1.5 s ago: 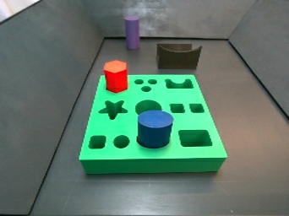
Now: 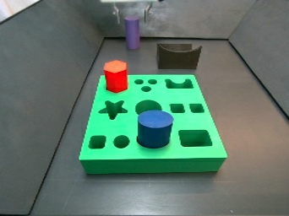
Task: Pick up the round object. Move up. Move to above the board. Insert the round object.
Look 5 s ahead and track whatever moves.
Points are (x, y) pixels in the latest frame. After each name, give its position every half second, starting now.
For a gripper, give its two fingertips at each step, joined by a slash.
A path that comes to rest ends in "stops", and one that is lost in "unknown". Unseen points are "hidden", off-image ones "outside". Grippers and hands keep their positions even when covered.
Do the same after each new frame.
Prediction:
purple cylinder: (132, 32) (132, 32) (132, 32) (130, 30) (130, 20) (132, 9) (135, 1) hidden hidden hidden hidden
gripper: (145, 23)/(122, 23) (137, 27)/(127, 27) (138, 27)/(128, 27) (135, 27)/(125, 27) (136, 13)/(125, 14) (139, 1)/(127, 2) outside outside outside outside outside

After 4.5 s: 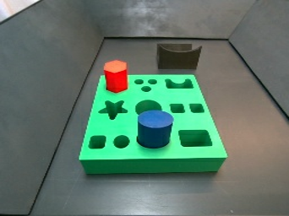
purple cylinder: hidden hidden hidden hidden (138, 5) (138, 15) (139, 32) (141, 51) (140, 60) (143, 68) (142, 77)
gripper: outside outside outside outside outside outside (153, 19)/(128, 20) (154, 43)/(131, 44) (153, 48)/(131, 49) (155, 57)/(133, 58) (163, 69)/(142, 70)

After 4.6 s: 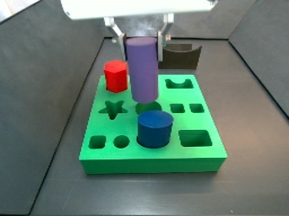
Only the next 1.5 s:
purple cylinder: (143, 70) (142, 78) (141, 87) (140, 93)
green shape-sorting board: (151, 120) (149, 120) (146, 119) (144, 119)
blue oval peg: (155, 129) (152, 129) (149, 129) (147, 129)
gripper: (156, 59)/(134, 60) (165, 72)/(144, 73) (154, 78)/(134, 78) (152, 88)/(133, 88)

